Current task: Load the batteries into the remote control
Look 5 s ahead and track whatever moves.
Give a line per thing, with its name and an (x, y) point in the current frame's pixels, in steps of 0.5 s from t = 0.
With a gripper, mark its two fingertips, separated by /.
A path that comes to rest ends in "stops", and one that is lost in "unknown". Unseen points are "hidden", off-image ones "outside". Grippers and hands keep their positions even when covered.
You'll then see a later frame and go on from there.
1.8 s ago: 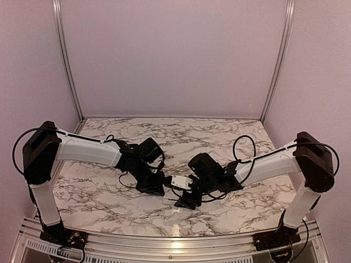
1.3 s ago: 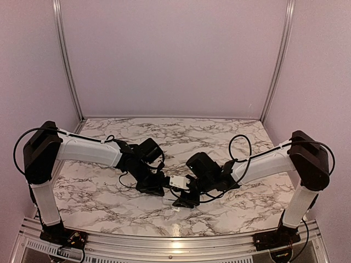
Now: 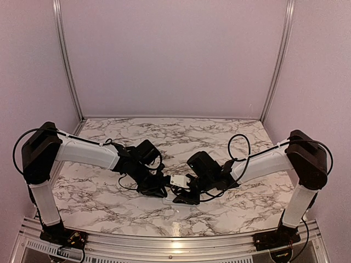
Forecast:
robot's left gripper: (164, 196)/(167, 196) (164, 190)/(167, 189) (158, 187)/(162, 186) (161, 186)/(163, 186) (163, 192)/(164, 192) (163, 196)/(164, 195) (165, 197)/(166, 197) (167, 198)/(167, 198) (166, 199)/(168, 198) (160, 192)/(163, 191) (154, 188)/(157, 188)
robot's right gripper: (174, 201)/(175, 193) (175, 200)/(177, 187) (178, 197)/(181, 183) (178, 202)/(180, 189) (177, 201)/(179, 189) (177, 201)/(180, 189) (178, 201)/(180, 189) (178, 200)/(181, 187) (178, 193)/(181, 181) (176, 194)/(179, 182) (173, 198)/(176, 185)

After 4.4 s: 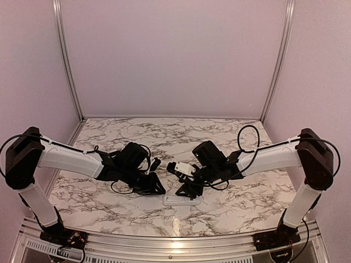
robot's left gripper: (162, 193)/(165, 192) (154, 188)/(157, 188) (153, 190)/(157, 189) (157, 198)/(163, 197) (161, 201)/(168, 199) (162, 200)/(168, 199) (162, 200)/(166, 199) (161, 198)/(168, 196) (149, 173)/(163, 169) (154, 156)/(168, 166) (180, 186)/(184, 202)
robot's right gripper: (177, 194)/(180, 182) (173, 197)/(177, 185) (171, 197)/(175, 184) (172, 197)/(176, 183) (173, 198)/(178, 184) (173, 198)/(178, 184) (173, 198)/(178, 184) (175, 197)/(180, 183) (178, 182)/(189, 161) (196, 161)/(211, 145) (213, 153)/(228, 142)

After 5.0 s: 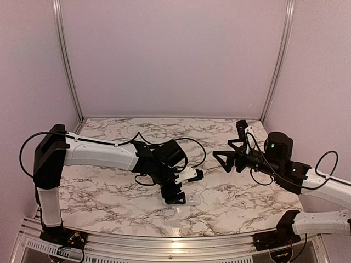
white remote control: (182, 200) (182, 200) (182, 200) (181, 182) (181, 165) (181, 154) (182, 150) (183, 149) (186, 148) (190, 159) (194, 177)
white battery cover: (176, 198) hidden hidden hidden (175, 161) (176, 159) (177, 156) (178, 155) (180, 154) hidden hidden
robot's left gripper: (180, 187)/(184, 203) (186, 192)/(187, 205) (185, 196)/(186, 206) (184, 163)/(186, 172) (185, 149)/(186, 159) (185, 146)/(185, 156) (186, 143)/(185, 153) (185, 143)/(185, 153) (159, 123)/(171, 134) (140, 131)/(160, 133) (135, 145)/(154, 146)
robot's right gripper: (213, 153)/(228, 142) (215, 153)/(229, 143) (215, 152)/(229, 143) (209, 151)/(220, 140) (197, 151)/(196, 133) (189, 153)/(187, 137) (186, 147)/(184, 135) (185, 146)/(184, 137) (186, 137)/(190, 132) (185, 158)/(192, 155) (185, 170)/(192, 167)

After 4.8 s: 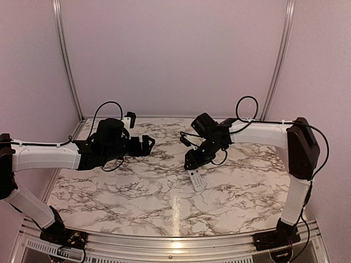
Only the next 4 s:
white remote control: (195, 177) (193, 177) (188, 173) (186, 173) (186, 173) (186, 173) (185, 173) (180, 174) (180, 174)
robot's left gripper: (135, 141)/(155, 142) (136, 147)/(154, 147) (138, 149)/(155, 148) (139, 150)/(156, 147) (141, 149)/(158, 147) (137, 149)/(155, 149) (135, 146)/(153, 146) (136, 143)/(155, 143) (122, 132)/(140, 129)
robot's right gripper: (186, 168)/(193, 165) (183, 169)/(191, 166) (178, 166)/(185, 164) (175, 168)/(184, 165) (176, 165)/(191, 161) (198, 164)/(213, 160) (193, 174)/(208, 167) (187, 177)/(201, 169) (202, 148)/(218, 143)

